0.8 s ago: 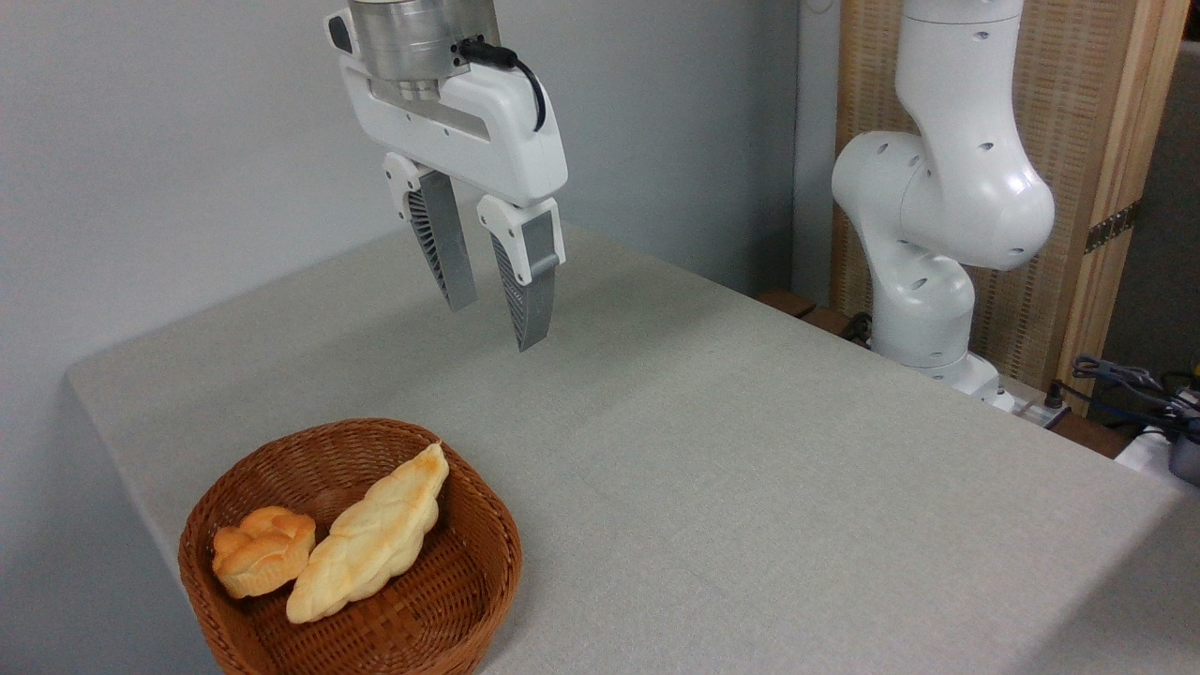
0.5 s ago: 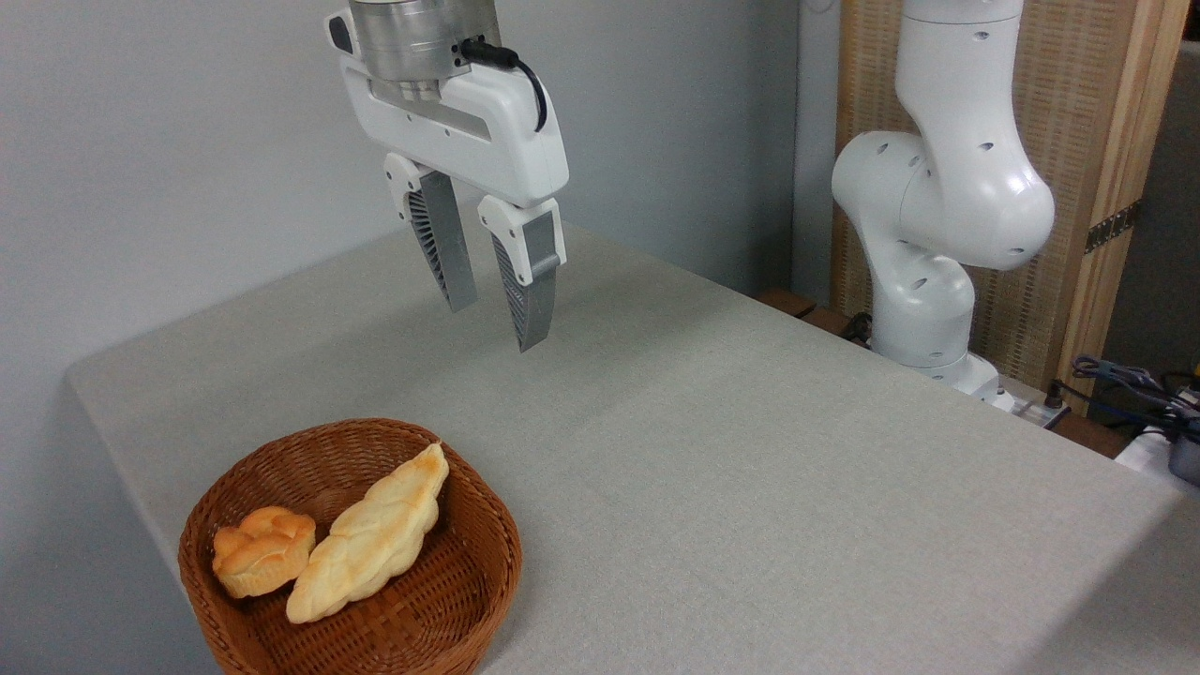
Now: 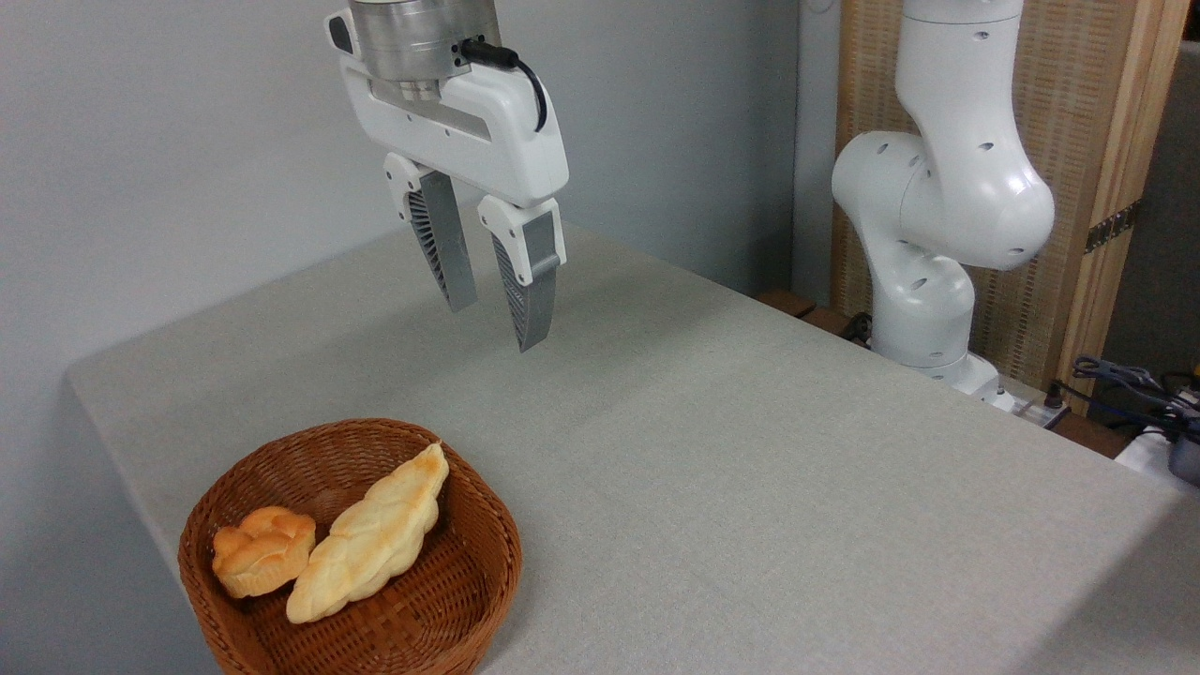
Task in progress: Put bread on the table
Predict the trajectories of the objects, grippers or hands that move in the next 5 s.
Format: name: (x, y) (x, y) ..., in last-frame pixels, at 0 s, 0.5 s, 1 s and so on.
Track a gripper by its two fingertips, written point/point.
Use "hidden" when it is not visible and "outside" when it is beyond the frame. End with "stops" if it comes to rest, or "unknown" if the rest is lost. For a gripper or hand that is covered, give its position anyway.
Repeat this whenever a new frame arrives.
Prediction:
white gripper with grey fingers: (463, 306)/(532, 345) (406, 325)/(470, 369) (349, 345)/(408, 393) (303, 382)/(352, 433) (274, 446)/(304, 497) (264, 491)/(283, 544) (273, 507)/(290, 561) (266, 516)/(278, 569) (255, 523)/(264, 576) (256, 536)/(262, 566) (255, 536)/(259, 555)

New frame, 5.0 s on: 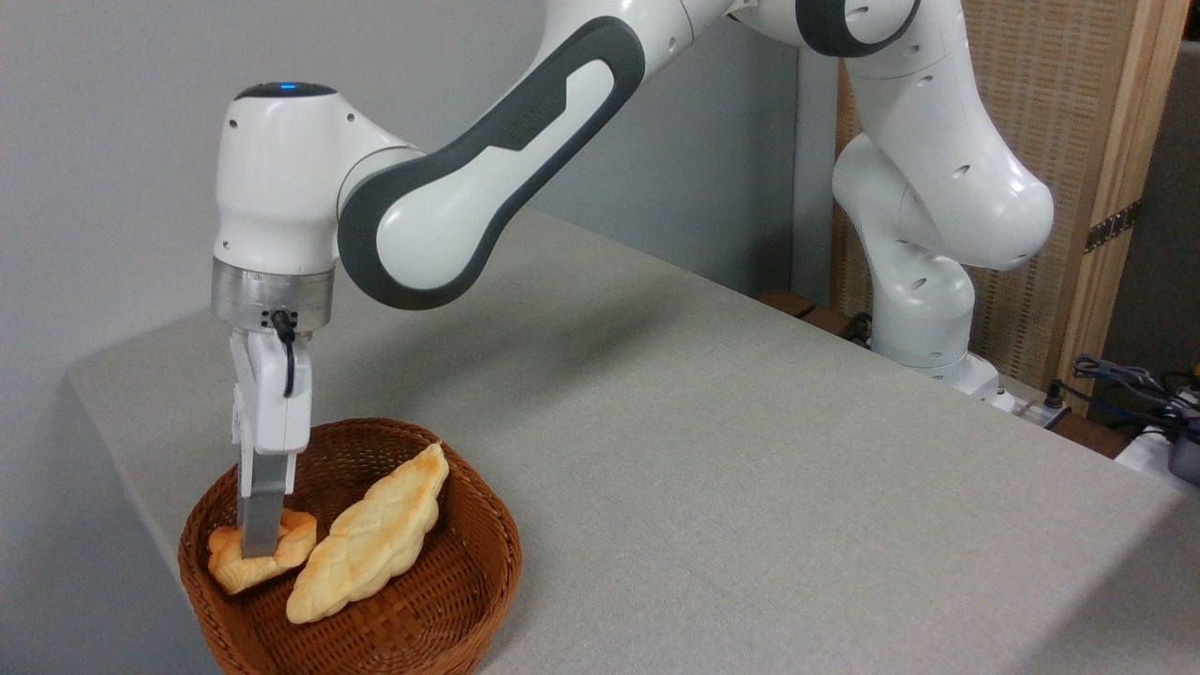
small round orange bread roll: (261, 549) (306, 482) (402, 412) (499, 341) (515, 359) (531, 378) (547, 396) stops
white gripper with grey fingers: (255, 536)/(259, 555) (294, 469)/(307, 486) (391, 401)/(403, 416) (487, 334)/(499, 347) (451, 327)/(479, 348) (414, 321)/(460, 348) (377, 315)/(441, 349) (402, 308)/(470, 344) (422, 303)/(489, 343) (428, 300)/(495, 344) (432, 307)/(500, 348)

